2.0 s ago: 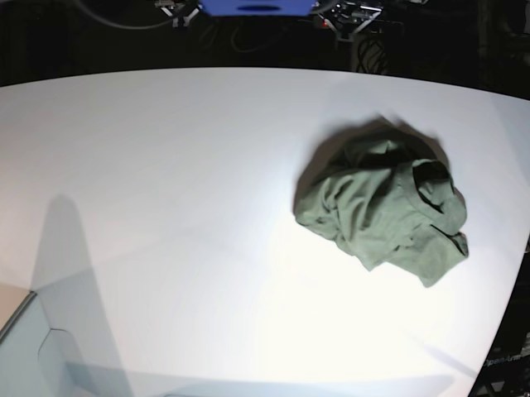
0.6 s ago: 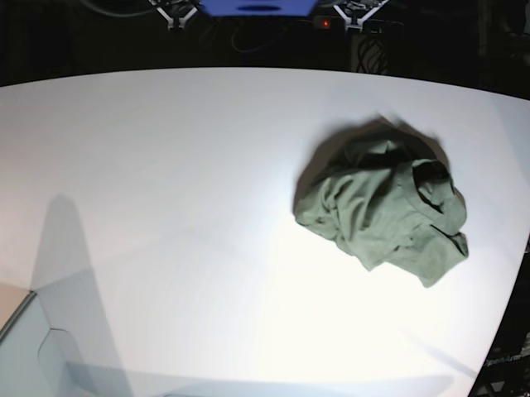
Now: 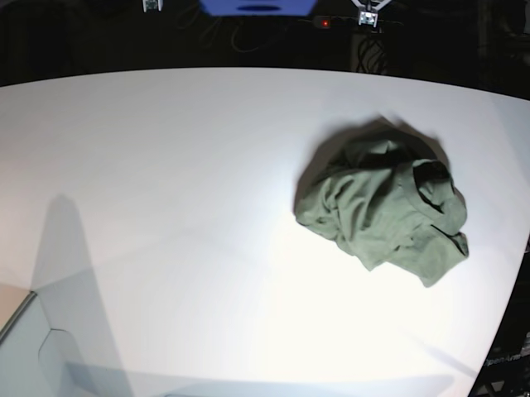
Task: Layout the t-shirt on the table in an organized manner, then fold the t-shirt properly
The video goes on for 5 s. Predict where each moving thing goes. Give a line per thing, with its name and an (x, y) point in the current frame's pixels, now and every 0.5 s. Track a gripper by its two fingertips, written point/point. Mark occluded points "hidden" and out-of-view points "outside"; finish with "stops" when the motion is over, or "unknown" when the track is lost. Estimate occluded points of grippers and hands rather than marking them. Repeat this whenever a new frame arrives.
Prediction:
robot's left gripper: (358, 0)/(358, 0) (385, 20)/(385, 20) (423, 66)/(423, 66) (424, 86)/(424, 86) (420, 105)/(420, 105) (528, 163)/(519, 167) (507, 145)/(498, 150) (467, 136)/(467, 136) (478, 139)/(477, 140) (484, 172)/(470, 179) (512, 153)/(500, 161)
robot's right gripper: outside (128, 15)/(126, 15) (116, 58)/(114, 58) (112, 111)/(111, 111) (109, 148)/(108, 148) (116, 150)/(114, 150) (118, 149)/(115, 148) (139, 183)/(127, 182) (185, 212)/(161, 211) (199, 206)/(174, 208) (311, 177)/(287, 189)

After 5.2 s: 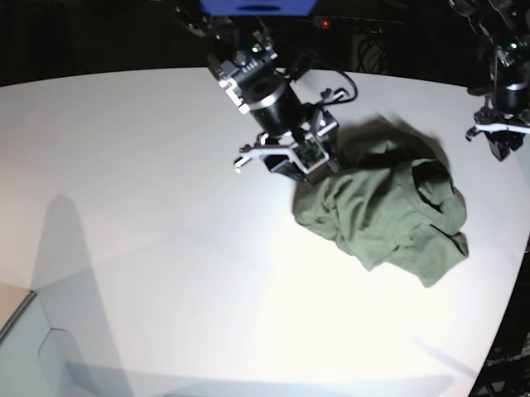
green t-shirt: (386, 210) (386, 210) (386, 210) (386, 209) (342, 226) (283, 266) (294, 267) (317, 223) (318, 202) stops
robot's left gripper: (510, 147)/(498, 155) (509, 135)/(497, 143) (509, 134)/(497, 142) (509, 134)/(496, 142) (509, 136)/(496, 143) (504, 142)/(492, 151) (505, 149)/(494, 157) (506, 151)/(494, 159) (488, 134)/(477, 144) (427, 129)/(415, 137) (412, 127)/(400, 134)
robot's right gripper: (334, 172)/(312, 186) (348, 171)/(330, 188) (347, 174)/(331, 191) (348, 184)/(345, 188) (308, 275)/(306, 276) (265, 391)/(263, 391) (326, 362)/(324, 363) (363, 290)/(349, 299) (348, 274)/(324, 289) (346, 266)/(322, 281) (343, 262)/(319, 277)

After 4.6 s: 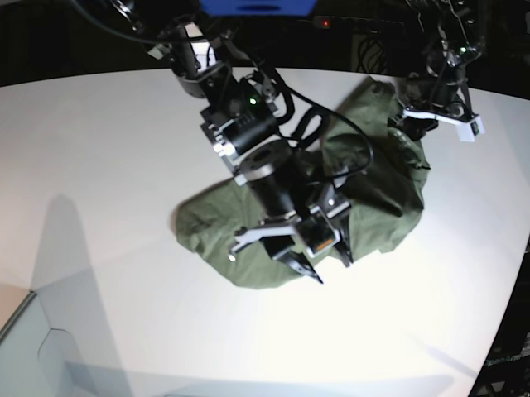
green t-shirt: (318, 202) (318, 202) (318, 203) (318, 203) (318, 204) (331, 214) (360, 233) (413, 259) (449, 272) (439, 277) (356, 280)
robot's left gripper: (422, 130)/(411, 137) (413, 129)/(401, 136) (416, 144)/(404, 151) (411, 145)/(404, 150) (421, 157)/(419, 158) (471, 220)/(469, 221) (516, 305)/(514, 306) outside outside outside outside
robot's right gripper: (346, 265)/(322, 280) (343, 262)/(319, 277) (340, 259)/(317, 274) (336, 257)/(313, 271) (327, 260)/(303, 274) (296, 275)/(272, 287) (264, 281)/(239, 290) (185, 293)/(160, 296) (157, 292)/(133, 292) (131, 291)/(107, 289) (80, 282)/(58, 277)

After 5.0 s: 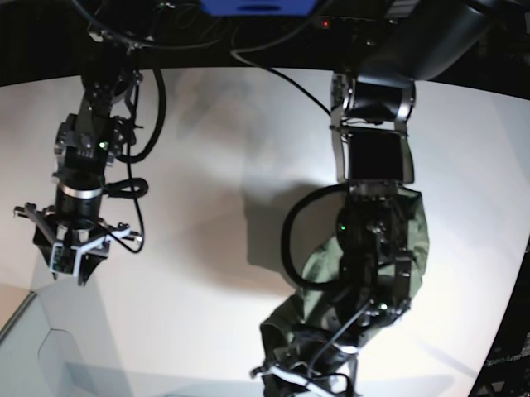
green t-shirt: (356, 280) (290, 266) (290, 266) (290, 266) (290, 266) (290, 266) (286, 264) (280, 257) (275, 243) (270, 237) (268, 233)
robot's left gripper: outside (192, 346)/(166, 343) (328, 316)/(307, 321) (384, 229)/(366, 238) (376, 234)/(359, 244) (370, 242)/(358, 249) (353, 272)/(353, 273) (298, 273)/(297, 273) (251, 155)/(250, 155) (240, 155)/(239, 154) (252, 165)/(252, 165)
robot's right gripper: (80, 282)/(58, 277) (66, 268)/(45, 262) (79, 269)/(57, 263) (113, 279)/(90, 277) (113, 270)/(90, 268) (112, 265)/(90, 262) (112, 266)/(89, 263) (35, 278)/(15, 270) (19, 282)/outside (24, 283)/(3, 273) (24, 283)/(3, 274)

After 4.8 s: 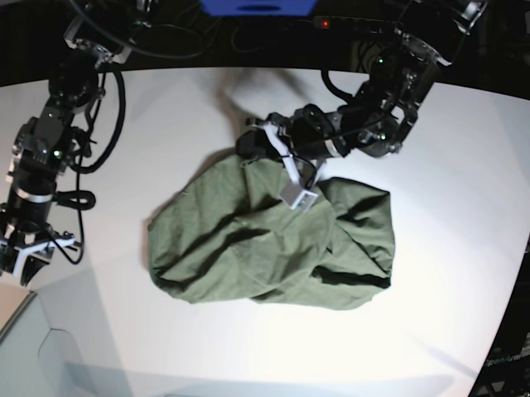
green t-shirt: (268, 233) (268, 232) (268, 230) (268, 230) (268, 230) (268, 230) (268, 230) (268, 230) (267, 243) (267, 248) (267, 254)
robot's left gripper: (241, 153)/(240, 152) (266, 181)/(239, 173) (270, 192)/(240, 177) (359, 218)/(325, 217) (343, 192)/(313, 196) (340, 206)/(310, 211) (328, 212)/(322, 213) (313, 233)/(312, 233) (295, 391)/(294, 391) outside outside
robot's right gripper: (24, 283)/(3, 274) (29, 286)/(9, 277) (32, 287)/(11, 278) (45, 292)/(24, 285) (47, 292)/(26, 284) (47, 291)/(26, 283) (47, 291)/(26, 283) (47, 291)/(26, 284) (46, 290)/(25, 283) (46, 284)/(25, 277) (31, 273)/(11, 265)

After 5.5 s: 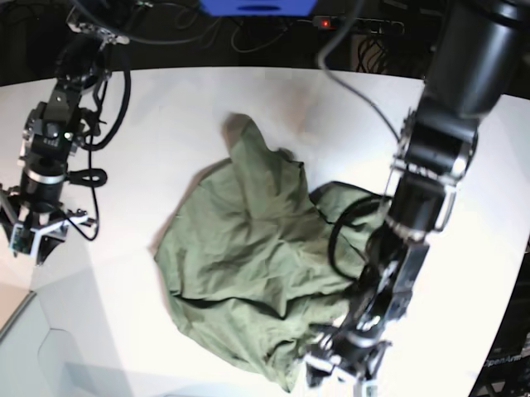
green t-shirt: (267, 259) (267, 259) (267, 259) (267, 259) (263, 265) (210, 261) (118, 235) (120, 232) (116, 233) stops
robot's left gripper: (333, 382)/(307, 386) (436, 288)/(416, 300) (493, 227)/(477, 243) (499, 224)/(483, 240) (497, 219)/(481, 235) (489, 221)/(472, 236) (479, 231)/(466, 247) (474, 232)/(461, 248) (255, 249)/(222, 249) (202, 218)/(169, 211) (184, 200)/(156, 190)
robot's right gripper: (41, 262)/(21, 255) (133, 259)/(110, 257) (243, 185)/(211, 191) (264, 137)/(237, 146) (213, 171)/(211, 171) (55, 267)/(53, 267) outside outside outside outside outside

